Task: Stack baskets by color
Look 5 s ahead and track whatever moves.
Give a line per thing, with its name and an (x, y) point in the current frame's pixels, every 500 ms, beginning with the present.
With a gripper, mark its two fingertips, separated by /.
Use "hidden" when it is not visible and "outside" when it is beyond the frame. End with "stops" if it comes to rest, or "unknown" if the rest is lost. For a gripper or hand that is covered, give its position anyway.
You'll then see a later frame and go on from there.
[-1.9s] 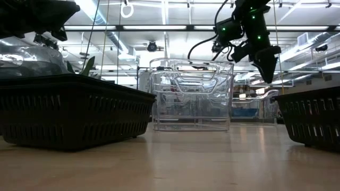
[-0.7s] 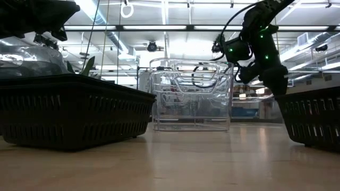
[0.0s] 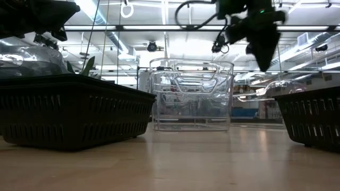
clear plastic bin: (266, 105) (266, 105) (268, 105) (274, 96) (256, 75) (221, 52) (194, 36) (198, 50) (204, 68) (206, 76) (206, 76)
pair of nested clear plastic bins: (192, 95) (192, 95) (192, 95) (192, 95) (192, 95) (192, 95) (192, 95) (193, 95) (202, 95) (206, 95) (206, 95)
robot's right gripper: (265, 70)/(262, 73) (302, 83)/(292, 83) (308, 108)/(294, 106) (307, 109)/(307, 109) (274, 59)/(273, 59) (228, 34)/(228, 34) (193, 31)/(193, 32) (203, 51)/(203, 51) (211, 62)/(209, 64) (207, 21)/(201, 29) (245, 42)/(231, 50)

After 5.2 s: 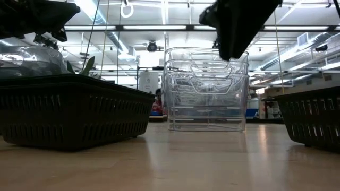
clear plastic bin: (206, 76) (196, 82) (188, 87) stops
pair of nested clear plastic bins: (206, 95) (196, 98) (188, 101) (188, 101) (188, 101) hidden hidden hidden hidden hidden hidden
pair of nested black slotted baskets: (73, 111) (73, 111) (73, 111) (73, 111) (90, 111) (174, 112) (191, 112) stops
black slotted basket: (332, 118) (332, 118) (332, 118) (332, 118) (332, 118) (332, 118) (332, 118) (332, 118) (331, 118) (330, 118) (319, 101)
robot's left gripper: (78, 10)/(77, 8) (78, 10)/(77, 8) (78, 10)/(77, 8) (78, 10)/(77, 9) (79, 11)/(77, 9) (79, 11)/(77, 9) (79, 11)/(78, 10) (80, 30)/(79, 29) stops
robot's right gripper: (231, 59)/(223, 62) (199, 88)/(198, 86) (157, 48)/(159, 51) (102, 59)/(108, 63) (126, 98)/(128, 98) (202, 100)/(198, 100) (200, 42)/(198, 44) (269, 71)/(264, 72) (302, 89)/(287, 92) (323, 125)/(307, 124) (323, 117)/(322, 117)

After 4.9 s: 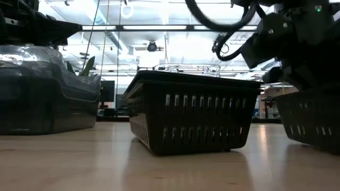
pair of nested black slotted baskets: (191, 112) (191, 112) (191, 112) (207, 112) (234, 112) (245, 112) (248, 112) stops
black slotted basket: (330, 119) (271, 25) (218, 30) (212, 58) (236, 85) (246, 96) (249, 97) stops
robot's right gripper: (325, 126)/(324, 126) (261, 37)/(260, 37) (192, 42)/(192, 42) (181, 65)/(181, 65) (200, 86)/(199, 86) (194, 67)/(189, 72) (187, 90)/(183, 89) (194, 55)/(191, 58) (229, 44)/(226, 51) (254, 38)/(249, 47) (266, 44)/(260, 52)

